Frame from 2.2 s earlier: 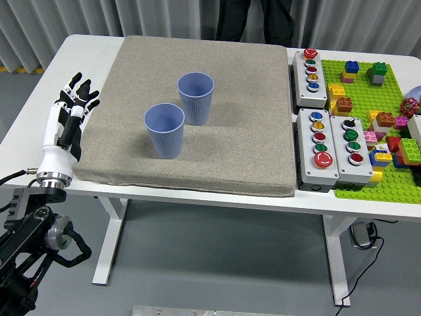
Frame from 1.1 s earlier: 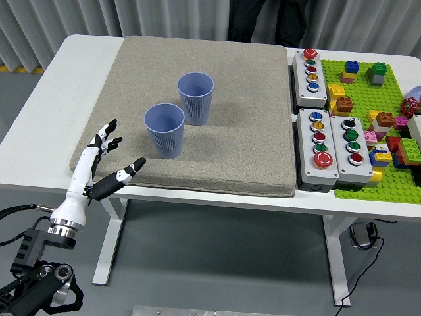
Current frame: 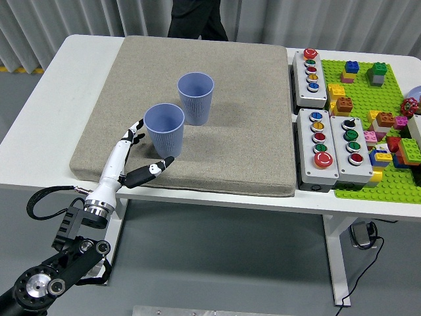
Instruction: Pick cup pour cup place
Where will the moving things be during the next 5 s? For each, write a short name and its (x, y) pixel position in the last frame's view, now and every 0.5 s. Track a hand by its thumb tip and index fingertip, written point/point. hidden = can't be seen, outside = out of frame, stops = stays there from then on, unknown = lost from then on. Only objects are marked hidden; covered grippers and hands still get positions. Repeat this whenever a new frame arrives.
blue ribbed cup: (165, 130) (165, 130) (165, 130) (165, 129) (167, 128) (167, 129) (168, 130) (168, 131) (149, 106) (149, 89) (155, 77)
white and black robot hand: (172, 159)/(144, 120) (179, 155)/(147, 119) (183, 151)/(149, 118) (185, 148)/(153, 112) (187, 142)/(162, 103) (188, 139)/(163, 101) (189, 139)/(164, 107) (189, 139)/(163, 111) (170, 116)/(144, 86) (168, 105)/(147, 70) (172, 98)/(157, 60)

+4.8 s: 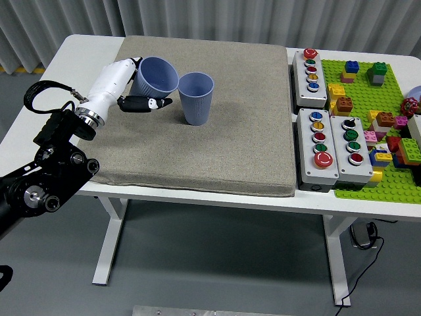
blue ribbed cup: (153, 81) (158, 70) (160, 68) (162, 70) (164, 68) (168, 66) (168, 63) (168, 63) (173, 63) (169, 51) (159, 28)
white and black robot hand: (171, 101)/(153, 63) (174, 95)/(162, 56) (172, 94)/(168, 55) (171, 95)/(172, 54) (171, 92)/(175, 51) (172, 90)/(180, 50) (170, 87)/(180, 47) (170, 86)/(182, 46) (172, 86)/(186, 46) (176, 77)/(181, 33) (178, 50)/(158, 8)

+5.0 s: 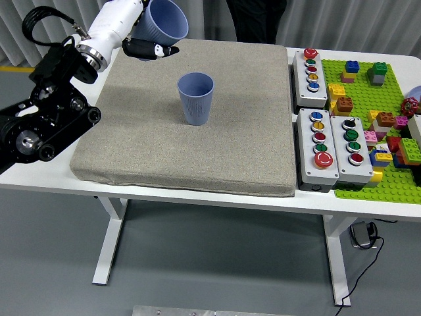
blue ribbed cup: (159, 28) (134, 34) (131, 71) (133, 91) (140, 105) (142, 115) (147, 122) (149, 126) (153, 125) (151, 126) (146, 130)
white and black robot hand: (178, 50)/(158, 8) (159, 45)/(126, 14) (155, 75)/(120, 55) (156, 92)/(122, 76) (163, 106)/(132, 89) (165, 117)/(132, 100) (170, 123)/(137, 106) (172, 130)/(139, 111) (174, 126)/(136, 103) (172, 129)/(135, 105) (167, 134)/(132, 109)
human hand: outside outside (254, 6)/(256, 11) (235, 18)/(235, 22) (241, 25)/(241, 30) (236, 28)/(236, 33) (230, 24)/(230, 29) (224, 14)/(225, 20) (222, 14)/(223, 20) (224, 15)/(225, 20) (231, 14)/(231, 20)

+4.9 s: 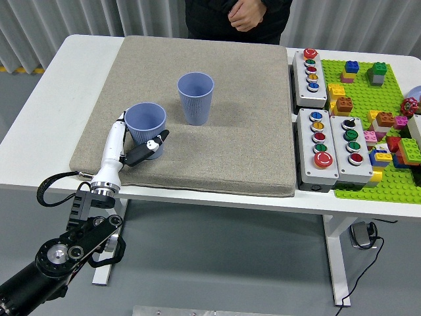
white and black robot hand: (167, 132)/(132, 107) (168, 144)/(133, 118) (164, 148)/(128, 121) (156, 150)/(124, 119) (135, 117)/(109, 88) (70, 72)/(84, 72) (58, 77)/(80, 81) (59, 78)/(78, 82) (59, 77)/(78, 80) (60, 81)/(80, 84) (60, 82)/(81, 84)
human hand: (229, 15)/(230, 20) (237, 10)/(238, 16) (245, 6)/(246, 11) (230, 1)/(232, 5) (205, 0)/(208, 3) (211, 0)/(212, 3) (201, 5)/(202, 9) (186, 15)/(187, 20) (191, 22)/(192, 26) (194, 21)/(195, 26) (196, 20)/(198, 25)

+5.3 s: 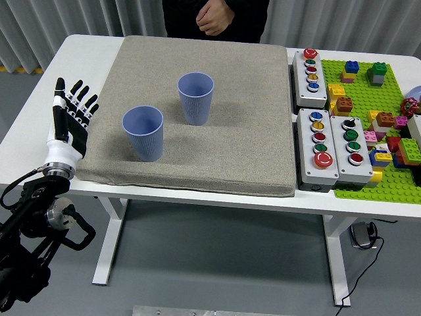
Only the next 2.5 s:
white and black robot hand: (60, 80)/(81, 82) (60, 78)/(82, 80) (57, 76)/(79, 78) (62, 74)/(83, 76) (66, 76)/(86, 77) (72, 76)/(91, 78)

